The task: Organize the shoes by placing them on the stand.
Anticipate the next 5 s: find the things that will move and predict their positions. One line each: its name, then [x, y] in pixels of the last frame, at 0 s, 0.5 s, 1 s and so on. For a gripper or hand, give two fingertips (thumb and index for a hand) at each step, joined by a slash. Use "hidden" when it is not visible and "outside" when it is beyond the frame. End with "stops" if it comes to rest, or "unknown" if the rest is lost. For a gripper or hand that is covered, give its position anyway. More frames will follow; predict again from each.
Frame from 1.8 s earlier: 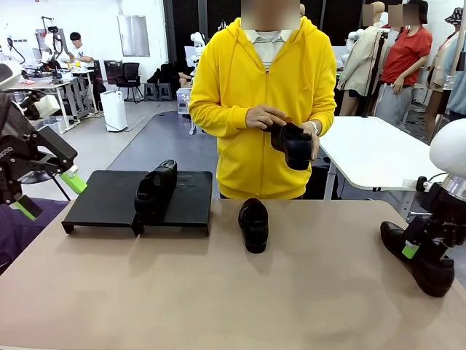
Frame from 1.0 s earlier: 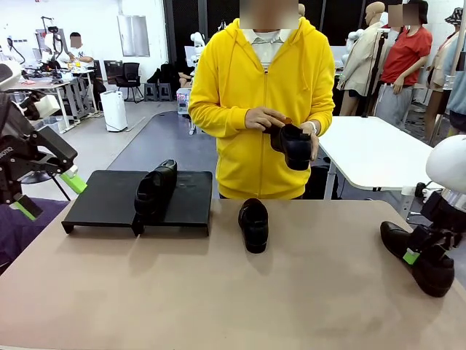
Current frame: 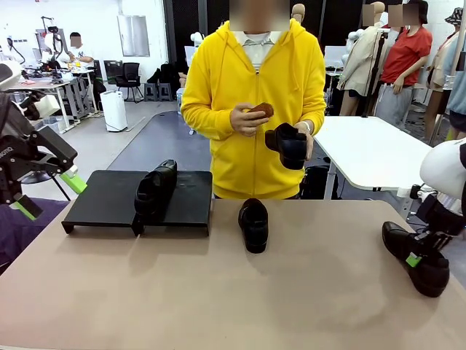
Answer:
black leather shoe with strap: [417, 260] [415, 255] [442, 224] [444, 233] [443, 227] [442, 220] [462, 207] [382, 252] [264, 281] [236, 285] [228, 288]
black slip-on shoe: [288, 145] [284, 144] [283, 144] [285, 149] [290, 189] [295, 228] stops
brown wooden shoe brush: [260, 112] [249, 116] [246, 114] [246, 117] [253, 119] [259, 121] [264, 123] [250, 162] hidden hidden hidden
hand on the left: [254, 106]/[265, 114] [245, 116]/[258, 122] [242, 114]/[255, 120] [242, 116]/[254, 122] [250, 117]/[260, 125] [257, 118]/[267, 128] [262, 120]/[272, 129] [250, 158]/[257, 168] outside outside outside
hand on the right: [299, 132]/[308, 160] [293, 131]/[304, 157] [292, 131]/[303, 158] [295, 137]/[305, 163] [300, 180]/[310, 203] [306, 222]/[315, 243] [316, 212]/[320, 227] [297, 192]/[302, 197] outside outside outside
robot's right gripper: [416, 265]/[411, 265] [417, 260]/[416, 260] [455, 229]/[454, 229] outside/[465, 240] [419, 235]/[417, 234] [447, 222]/[445, 222] outside [368, 250]/[366, 250] [255, 276]/[254, 276] [221, 283]/[219, 283] [220, 289]/[218, 288]

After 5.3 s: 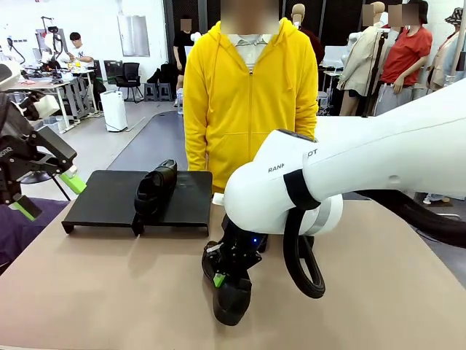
hand on the right: outside outside outside outside [292, 204]/[298, 212] [296, 204]/[302, 212] [304, 205]/[309, 213] stops
robot's left gripper: [80, 191]/[41, 213] [80, 191]/[41, 213] [80, 191]/[41, 213] [80, 191]/[41, 213] [80, 191]/[41, 213] [80, 191]/[41, 213] [80, 191]/[41, 213] [80, 191]/[41, 213] [125, 204]/[83, 226] [224, 256]/[188, 273] [221, 261]/[187, 273]
robot's right gripper: [219, 285]/[218, 285] [221, 282]/[213, 281] [218, 275]/[194, 271] [269, 244]/[238, 232] [405, 215]/[384, 183] [437, 209]/[412, 177] [430, 212]/[406, 180] stops

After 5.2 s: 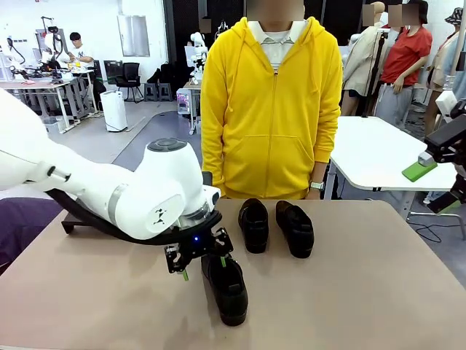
black leather shoe with strap: [225, 281] [225, 281] [224, 282] [226, 282] [206, 236] [190, 196] [183, 182] [178, 173] [180, 173] [182, 181] [180, 182]
robot's left gripper: [223, 266]/[189, 277] [227, 275]/[195, 284] [214, 281]/[204, 284] [212, 281]/[211, 281] [193, 239]/[191, 238] [173, 191]/[172, 192] [182, 194]/[180, 194] [170, 188]/[169, 188] [173, 174]/[172, 174] [170, 181]/[168, 181] [170, 185]/[169, 185]

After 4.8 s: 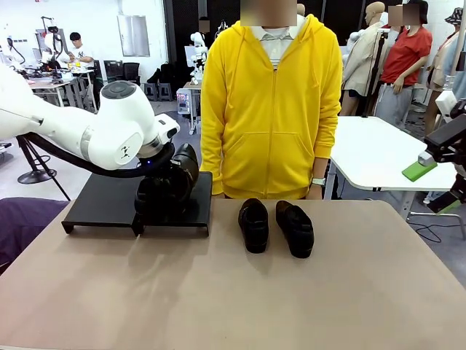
black leather shoe with strap: [180, 181] [180, 184] [183, 190] [187, 196] stops
robot's left gripper: [169, 183]/[168, 183] [171, 185]/[170, 185] [179, 179]/[167, 180] [195, 173]/[170, 175] [198, 161]/[170, 164] [201, 166]/[172, 179] [77, 185]/[35, 209] [25, 203]/outside [37, 195]/outside stops
robot's right gripper: [431, 210]/[406, 178] [431, 210]/[406, 178] [431, 210]/[406, 178] [431, 210]/[406, 178] [431, 210]/[406, 178] [431, 210]/[406, 178] [431, 210]/[406, 178] [431, 210]/[406, 178] [431, 210]/[406, 178] [431, 210]/[406, 178] [398, 208]/[369, 181]

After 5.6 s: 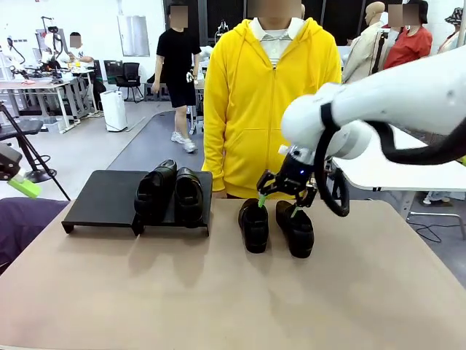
black slip-on shoe: [253, 225] [253, 225] [253, 225] [253, 225] [253, 225] [255, 221] [256, 216] [258, 211] [267, 227] [260, 237] [235, 244]
robot's right gripper: [291, 215]/[262, 205] [288, 217]/[259, 208] [286, 222]/[257, 216] [284, 223]/[255, 218] [277, 229]/[257, 226] [270, 231]/[264, 230] [267, 230]/[266, 229] [275, 215]/[274, 214] [295, 242]/[293, 242] [292, 245]/[290, 244] [237, 274]/[235, 274]

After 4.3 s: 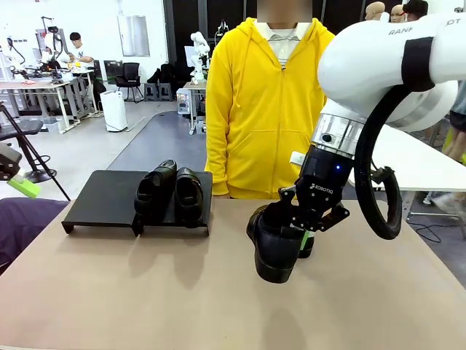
black slip-on shoe: [274, 241] [240, 232] [226, 263] [212, 295] [208, 300] stops
robot's left gripper: [35, 195]/outside [35, 195]/outside [35, 195]/outside [35, 195]/outside [35, 195]/outside [35, 195]/outside [35, 195]/outside [35, 195]/outside [35, 195]/outside [35, 195]/outside [82, 200]/[39, 230]
robot's right gripper: [296, 247]/[294, 246] [255, 245]/[253, 244] [229, 299]/[227, 299] [226, 318]/[224, 317] [225, 318]/[215, 314] [237, 285]/[209, 273] [364, 234]/[344, 202] [448, 245]/[421, 217] [452, 256]/[422, 230] [451, 253]/[421, 226] [451, 252]/[422, 226]

